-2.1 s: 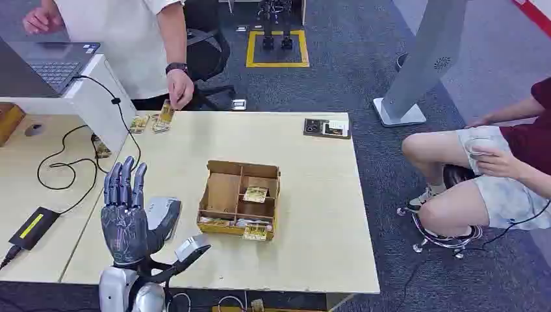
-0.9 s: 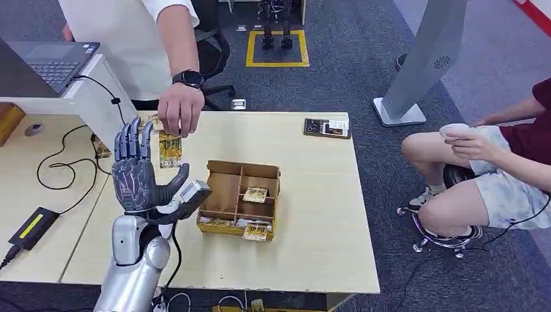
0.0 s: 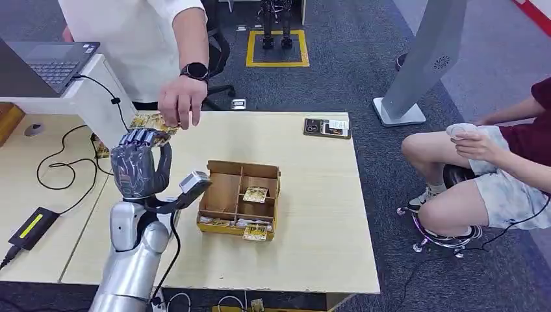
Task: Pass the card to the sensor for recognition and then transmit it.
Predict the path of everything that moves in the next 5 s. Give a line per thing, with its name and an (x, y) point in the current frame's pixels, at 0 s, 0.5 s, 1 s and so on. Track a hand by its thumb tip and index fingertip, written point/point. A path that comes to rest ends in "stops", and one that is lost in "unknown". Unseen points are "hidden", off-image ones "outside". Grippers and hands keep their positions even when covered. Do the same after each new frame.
yellow printed card: (164, 135) (162, 142) (152, 147) hidden hidden hidden hidden hidden hidden (166, 158) (161, 140)
white handheld controller: (461, 133) (461, 137) (447, 172) (450, 189) (453, 202) (453, 210) (458, 197) (459, 168) (455, 139) (449, 120) (448, 106)
robot hand: (165, 143)/(164, 135) (161, 141)/(160, 134) (153, 145)/(152, 138) (149, 169)/(147, 162) (163, 190)/(160, 182) (171, 205)/(169, 198) (174, 209)/(172, 203) (173, 210)/(171, 204) (172, 195)/(170, 188) (170, 159)/(168, 152) (172, 137)/(161, 121)
standing person's right hand, with watch: (164, 118)/(173, 126) (181, 123)/(184, 130) (169, 110)/(176, 118) (153, 120)/(165, 128) (149, 124)/(162, 132) (149, 125)/(162, 133) (150, 124)/(162, 134) (159, 122)/(170, 134) (165, 120)/(173, 132) (163, 119)/(168, 133) (163, 119)/(167, 133)
seated person's near hand: (467, 131)/(453, 135) (466, 135)/(453, 140) (455, 169)/(442, 176) (458, 184)/(446, 190) (460, 198)/(448, 203) (461, 205)/(449, 210) (465, 194)/(452, 200) (466, 165)/(452, 171) (461, 138)/(448, 142) (454, 119)/(440, 122) (453, 104)/(439, 107)

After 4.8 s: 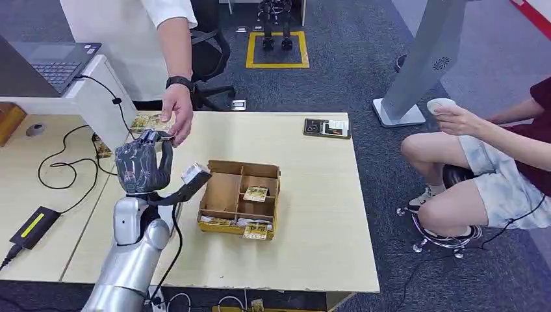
yellow printed card: (161, 140) hidden hidden (162, 120) stops
white handheld controller: (443, 108) (457, 103) (479, 107) (497, 122) (491, 133) (483, 142) (477, 143) (477, 146) (478, 148) (474, 152) (471, 155)
robot hand: (166, 141)/(164, 134) (182, 131)/(158, 101) (196, 134)/(159, 89) (209, 163)/(175, 115) (221, 203)/(200, 154) (230, 229)/(229, 184) (231, 231)/(243, 195) (229, 229)/(244, 197) (232, 226)/(242, 190) (228, 222)/(229, 182) (225, 226)/(228, 184)
standing person's right hand, with watch: (164, 121)/(169, 136) (161, 117)/(163, 128) (160, 115)/(162, 123) (156, 117)/(159, 125) (140, 120)/(147, 128) (131, 123)/(139, 130) (141, 123)/(150, 132) (147, 123)/(157, 135) stops
seated person's near hand: (448, 105)/(433, 109) (462, 101)/(447, 104) (483, 105)/(468, 105) (500, 119)/(485, 118) (495, 129)/(480, 130) (486, 137)/(471, 138) (480, 139)/(465, 142) (480, 143)/(465, 146) (481, 145)/(466, 148) (478, 148)/(463, 152) (476, 152)/(460, 155)

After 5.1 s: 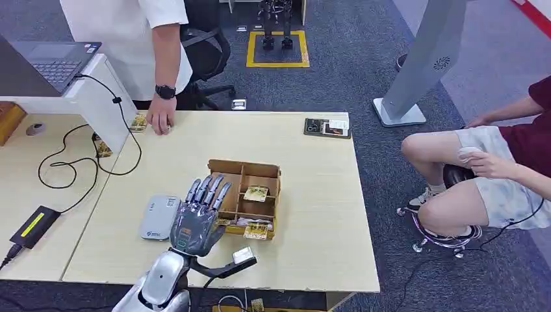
white handheld controller: (471, 156) (471, 157) (471, 157) (470, 146) (469, 130) (471, 130) (480, 141) (499, 152) (511, 160) (506, 163) (498, 159)
robot hand: (225, 227)/(229, 184) (223, 225)/(229, 194) (221, 221)/(225, 213) (220, 218)/(223, 211) (211, 198)/(215, 192) (201, 171)/(202, 159) (209, 182)/(194, 141) (204, 197)/(190, 156) (196, 215)/(186, 174) (191, 232)/(185, 192) (189, 249)/(201, 213)
standing person's right hand, with watch: (149, 122)/(159, 134) (150, 122)/(159, 134) (150, 122)/(159, 135) (153, 124)/(162, 135) (164, 120)/(174, 130) (175, 120)/(185, 130) (174, 120)/(182, 130) (173, 121)/(181, 131) (173, 122)/(182, 132) (176, 121)/(182, 118) (167, 116)/(181, 116)
seated person's near hand: (475, 153)/(460, 156) (475, 154)/(462, 158) (476, 154)/(462, 158) (475, 144)/(462, 147) (475, 128)/(462, 131) (476, 128)/(461, 130) (484, 138)/(471, 139) (501, 150)/(487, 151) (513, 158)/(498, 158) (508, 160)/(493, 160) (499, 155)/(484, 155)

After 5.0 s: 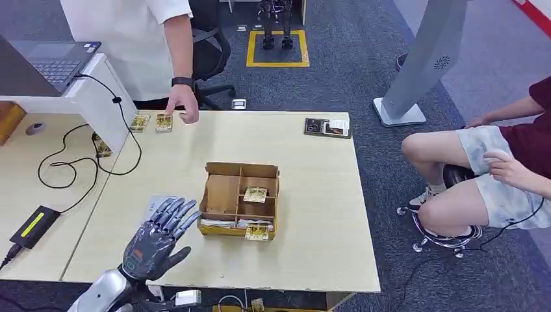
white handheld controller: (498, 159) (488, 153) (482, 153) (483, 155) (485, 156) (485, 156) (485, 156) (485, 157) (484, 156) (479, 154) (474, 151)
robot hand: (189, 249)/(201, 213) (205, 259)/(223, 228) (210, 253)/(230, 220) (221, 243)/(233, 205) (217, 234)/(221, 190) (215, 224)/(219, 200) (215, 224)/(219, 204) (215, 226)/(220, 206) (216, 229)/(220, 205) (218, 235)/(219, 201) (219, 239)/(219, 196)
standing person's right hand, with watch: (167, 116)/(181, 116) (165, 112)/(176, 122) (170, 113)/(182, 130) (168, 115)/(178, 129) (167, 116)/(176, 128) stops
seated person's near hand: (499, 155)/(484, 155) (492, 151)/(477, 152) (486, 148)/(470, 151) (486, 152)/(471, 154) (489, 153)/(474, 157) (489, 153)/(474, 157) (489, 153)/(474, 157) (489, 153)/(474, 156) (487, 153)/(471, 155) (482, 151)/(466, 153) (478, 148)/(461, 150)

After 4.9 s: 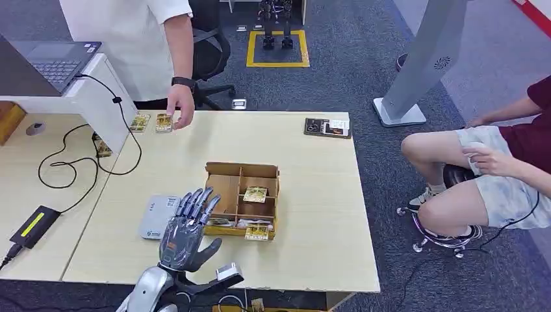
yellow printed card: (215, 221) (215, 221) (216, 219) (216, 216) (217, 214) (216, 203) (216, 192) (213, 174) (209, 147) (204, 120) (159, 119)
white handheld controller: (475, 152) (470, 147) (468, 147) (469, 149) (471, 151) (470, 133) (469, 116) (466, 103) (460, 99) (454, 94) (464, 98)
robot hand: (220, 240)/(219, 197) (218, 236)/(221, 192) (218, 228)/(227, 185) (219, 221)/(227, 192) (220, 215)/(223, 208) (215, 198)/(218, 191) (210, 180)/(213, 175) (207, 160)/(208, 152) (204, 135)/(204, 120) (202, 110)/(199, 89) (207, 122)/(190, 81)
standing person's right hand, with watch: (168, 116)/(173, 128) (168, 116)/(172, 128) (167, 117)/(172, 128) (166, 117)/(171, 129) (165, 117)/(170, 129) (179, 118)/(180, 129) (193, 118)/(189, 129) (202, 118)/(199, 129) (204, 119)/(206, 129) (207, 119)/(214, 129) (158, 112)/(163, 121)
seated person's near hand: (479, 149)/(462, 151) (473, 144)/(457, 147) (471, 143)/(456, 147) (473, 145)/(458, 150) (475, 147)/(460, 152) (474, 130)/(458, 134) (473, 114)/(457, 117) (471, 101)/(454, 105) (468, 93)/(449, 99) (465, 86)/(444, 94) (475, 90)/(453, 99)

